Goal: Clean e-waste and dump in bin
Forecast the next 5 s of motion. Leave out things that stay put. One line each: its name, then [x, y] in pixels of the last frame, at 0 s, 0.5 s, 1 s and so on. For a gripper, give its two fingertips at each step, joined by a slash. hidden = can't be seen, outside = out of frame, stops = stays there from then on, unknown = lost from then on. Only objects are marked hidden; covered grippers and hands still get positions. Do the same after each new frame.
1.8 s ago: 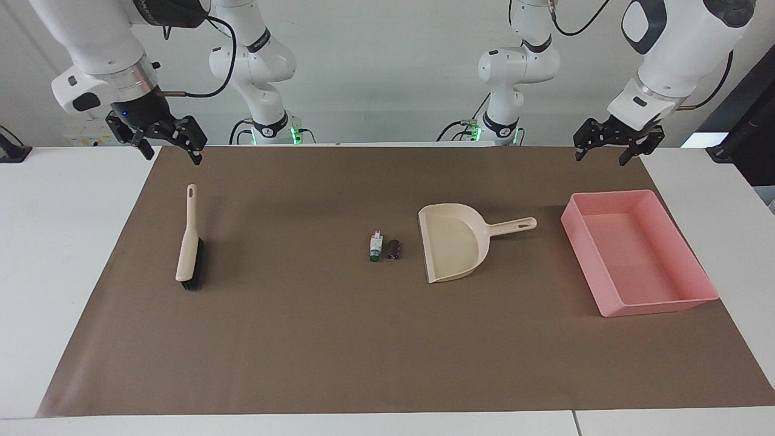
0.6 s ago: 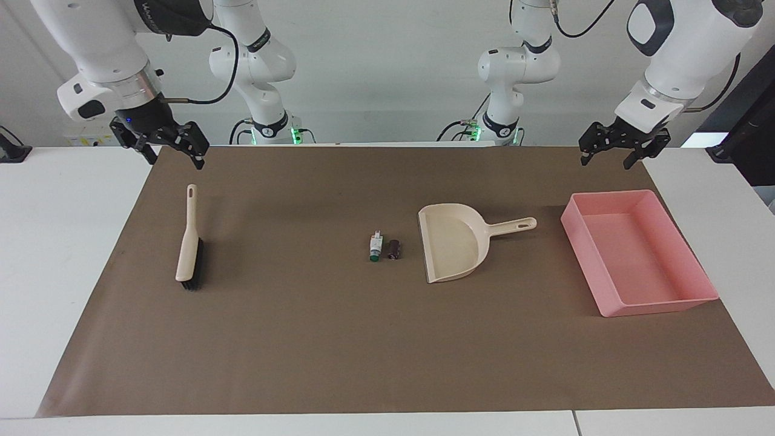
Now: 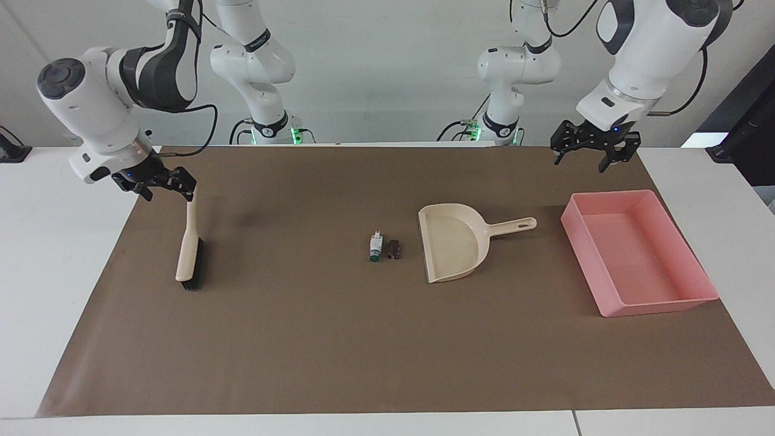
beige hand brush: [190, 242] [190, 242] [190, 242] [190, 242] [188, 243] [205, 237] [269, 228] [321, 227] [363, 230] [402, 228] [431, 223]
beige dustpan: [460, 240] [460, 240] [460, 240] [460, 240] [460, 240] [462, 240] [453, 236] [446, 234] stops
white and green push-button switch: [375, 247] [375, 247] [375, 247] [375, 247] [375, 247] [375, 247] [375, 247] [375, 247] [383, 246] [412, 241] [442, 237]
dark cylindrical capacitor: [394, 249] [394, 249] [394, 249] [394, 249] [394, 249] [394, 249] [394, 249] [394, 249] [396, 249] [424, 250] [457, 251]
robot's left gripper: [563, 161]/[605, 167] [530, 179]/[565, 197] [505, 206]/[525, 233] [498, 216]/[512, 243] [496, 221]/[509, 247] [498, 228]/[505, 242] [495, 226]/[499, 236] [483, 220]/[485, 231] stops
robot's right gripper: [151, 197]/[189, 198] [172, 215]/[206, 217] [175, 213]/[206, 214] [182, 213]/[206, 213] [190, 214]/[199, 214] [204, 205]/[213, 205] [269, 194]/[279, 194] [316, 192]/[325, 193] [357, 202]/[366, 202] [399, 195]/[408, 194] [424, 192]/[433, 190]

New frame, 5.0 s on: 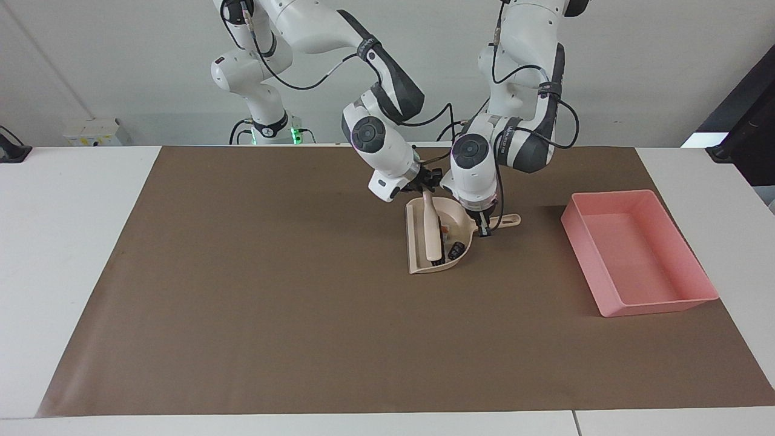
beige hand brush: [432, 223] [420, 220] [329, 226] [238, 235] [185, 242] stops
beige dustpan: [444, 234] [446, 234] [460, 232] [492, 230] [573, 224] [640, 220] [665, 227] [666, 235] [677, 234] [688, 228] [702, 223]
white and green push-button switch: [442, 237] [440, 238] [455, 237] [488, 235] [572, 228] [642, 223] [665, 230] [604, 236] hidden hidden hidden
dark cylindrical capacitor: [457, 251] [457, 252] [472, 253] [507, 251] [595, 242] [670, 235] [684, 238] [623, 234] [608, 253] [624, 262] [628, 265]
robot's left gripper: [483, 222]/[485, 233] [483, 223]/[486, 233] [489, 226]/[491, 237] [530, 220]/[534, 232] [619, 205]/[626, 217] [687, 193]/[697, 204] [719, 194]/[729, 205] [722, 205]/[730, 217] [731, 199]/[740, 210] [737, 186]/[748, 197] [752, 174]/[764, 185]
robot's right gripper: [424, 192]/[432, 190] [417, 185]/[426, 184] [336, 176]/[346, 176] [226, 203]/[236, 203] [189, 207]/[198, 208] [186, 208]/[195, 209] [188, 210]/[197, 210] [188, 210]/[203, 210] [156, 218]/[194, 217] [143, 178]/[186, 183] [148, 170]/[189, 179]

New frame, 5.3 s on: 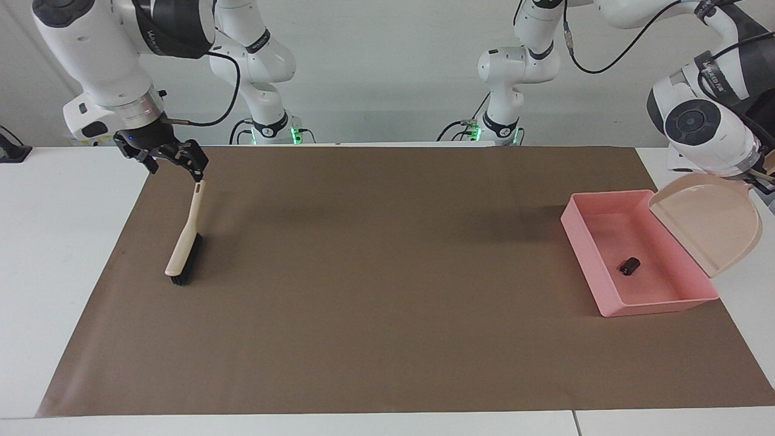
beige dustpan: [711, 219] [711, 217] [663, 221] [577, 224] [498, 231] [484, 246] [481, 251] stops
robot's left gripper: [755, 169]/[769, 179] [756, 167]/[770, 177] [715, 178]/[727, 188] [617, 198]/[623, 210] [534, 220]/[536, 232] [524, 232]/[527, 242] [521, 240]/[524, 251] [520, 239]/[523, 252] [525, 221]/[533, 251] [547, 212]/[560, 244] [585, 207]/[607, 238]
robot's right gripper: [155, 170]/[197, 178] [162, 168]/[205, 175] [165, 168]/[209, 174] [165, 167]/[208, 173] [169, 152]/[213, 157] [164, 152]/[208, 158] [167, 153]/[211, 158] [165, 154]/[208, 159] [164, 161]/[208, 166] stops

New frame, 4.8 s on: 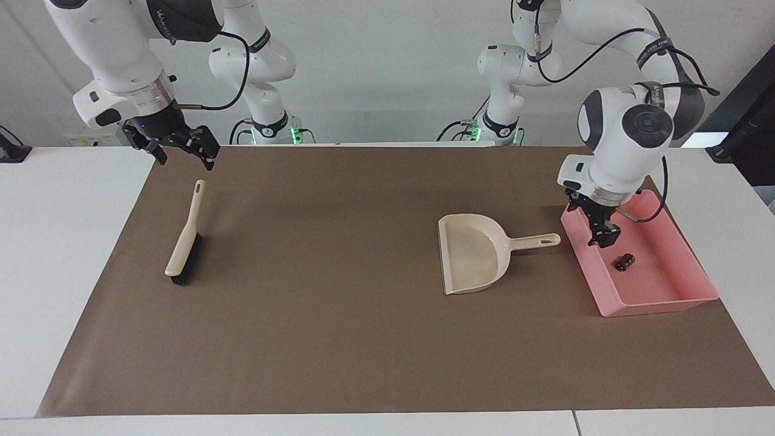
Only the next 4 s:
robot's left gripper: [574, 211]/[594, 242] [592, 203]/[616, 232] [584, 190]/[619, 208] [585, 174]/[625, 179] [602, 157]/[643, 161] [604, 146]/[644, 150] [599, 148]/[640, 152] [609, 143]/[650, 146] [606, 146]/[647, 146]

